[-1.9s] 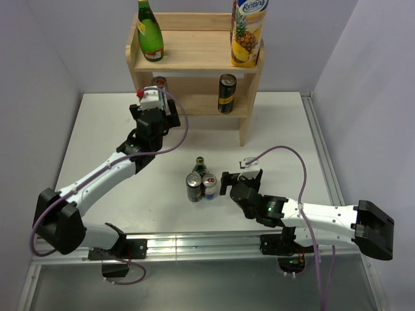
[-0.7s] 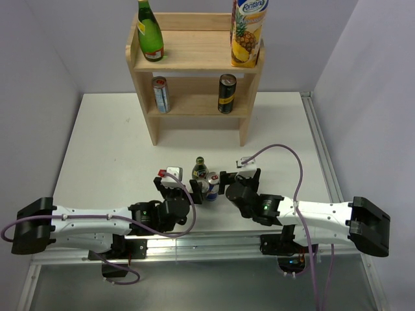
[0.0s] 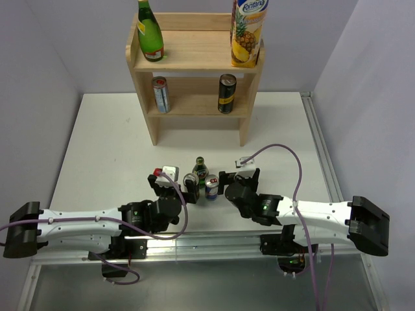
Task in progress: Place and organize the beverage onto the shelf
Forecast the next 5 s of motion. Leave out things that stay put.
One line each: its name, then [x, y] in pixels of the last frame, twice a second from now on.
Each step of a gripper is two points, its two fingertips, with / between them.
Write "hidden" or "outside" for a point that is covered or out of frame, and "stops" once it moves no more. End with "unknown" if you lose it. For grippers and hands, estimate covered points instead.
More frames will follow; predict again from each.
robot's left gripper: [171, 178]/[195, 181] [181, 186]/[203, 193] [178, 184]/[199, 189] [186, 179]/[199, 181] [184, 165]/[199, 167] [188, 118]/[204, 120] [196, 97]/[212, 99] [203, 91]/[218, 93] [196, 88]/[211, 89] [201, 90]/[216, 91] [206, 90]/[221, 90]

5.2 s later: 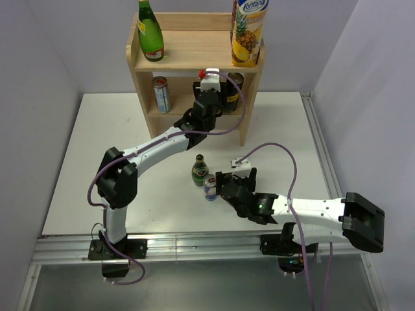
robot's left gripper: [206, 90]/[221, 90] [204, 89]/[223, 90] [203, 90]/[222, 91] [202, 99]/[221, 101] [200, 105]/[220, 107] [200, 109]/[222, 112] [195, 118]/[220, 122] [188, 134]/[213, 139] [182, 141]/[207, 146] [174, 149]/[199, 153] [173, 151]/[198, 155]
robot's right gripper: [219, 178]/[241, 175] [219, 178]/[241, 175] [219, 179]/[241, 176] [218, 178]/[240, 175] [218, 179]/[240, 176] [216, 178]/[238, 175] [215, 179]/[238, 176] [221, 178]/[244, 176] [222, 175]/[247, 176] [200, 206]/[225, 201] [204, 201]/[227, 197]

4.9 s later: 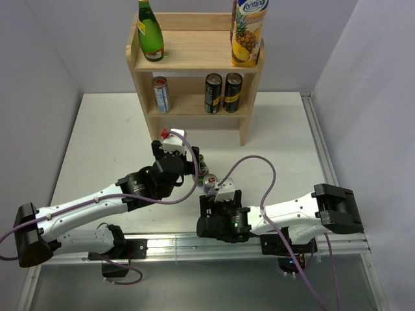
green Perrier bottle: [200, 171] [200, 171] [200, 171] [200, 171] [200, 171] [200, 171] [200, 169] [201, 167] [198, 167] [196, 157] hidden
blue and silver Red Bull can: [210, 187] [210, 187] [211, 187] [219, 185] [225, 185] [230, 186] [233, 187] stops
robot's left gripper: [173, 150]/[197, 154] [171, 155]/[196, 160] [167, 160]/[192, 164] [167, 169]/[190, 174] [184, 181]/[206, 189] [191, 181]/[212, 188] [192, 170]/[211, 175] [195, 166]/[211, 170] [192, 168]/[208, 172] [186, 164]/[203, 169] [192, 123]/[212, 129]
robot's right gripper: [205, 202]/[228, 199] [199, 192]/[221, 190] [203, 189]/[216, 187] [208, 188]/[221, 188] [216, 189]/[229, 190] [220, 189]/[234, 190] [222, 190]/[236, 191] stops

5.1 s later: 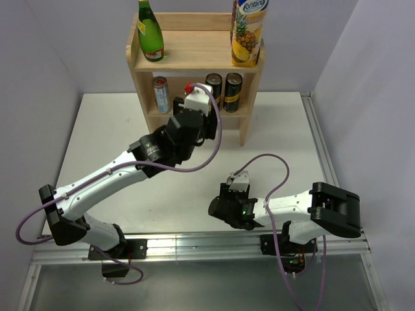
green Perrier bottle: hidden [190, 76] [192, 60] [190, 48] [181, 40] [176, 36] [176, 35] [176, 33] [178, 32] stops
blue and silver Red Bull can: [234, 188] [233, 188] [233, 189] [230, 190] [225, 191] stops
robot's left gripper: [191, 111]/[212, 117] [184, 78]/[207, 82] [181, 61]/[206, 65] [179, 49]/[203, 51] [168, 42]/[191, 41] [168, 43]/[191, 42] [168, 42]/[190, 41] [167, 42]/[191, 40] [167, 42]/[193, 39] [168, 45]/[195, 43] [168, 54]/[195, 52]
robot's right gripper: [224, 192]/[237, 192] [223, 191]/[237, 191] [223, 191]/[237, 191] [220, 192]/[233, 193] [215, 194]/[229, 194] stops

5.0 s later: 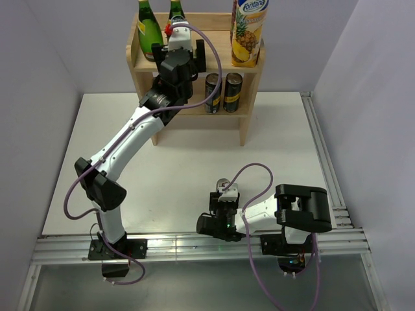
blue and silver Red Bull can: [223, 191] [222, 192] [221, 197] [207, 166] [194, 124] [186, 103] [182, 92] [182, 89] [182, 88] [184, 92] [187, 95]
robot's left gripper: [168, 54]/[196, 52] [166, 64]/[194, 61] [167, 98]/[195, 96] [151, 138]/[178, 134] [129, 161]/[153, 152] [125, 171]/[149, 162] [126, 172]/[150, 164] [127, 173]/[150, 165] stops
robot's right gripper: [215, 194]/[229, 194] [214, 194]/[228, 195] [213, 200]/[227, 199] [195, 170]/[211, 168] [180, 132]/[196, 128] [180, 106]/[195, 103] [175, 100]/[190, 98] [174, 94]/[189, 92] [174, 92]/[189, 90] [175, 95]/[190, 93] [179, 104]/[193, 103]

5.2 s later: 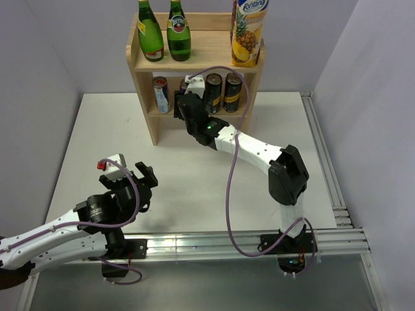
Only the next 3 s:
robot's right gripper: [179, 104]/[193, 103] [177, 104]/[194, 103] [176, 107]/[196, 106] [175, 109]/[196, 108] [177, 119]/[198, 116] [192, 150]/[216, 147] [243, 149]/[266, 150]

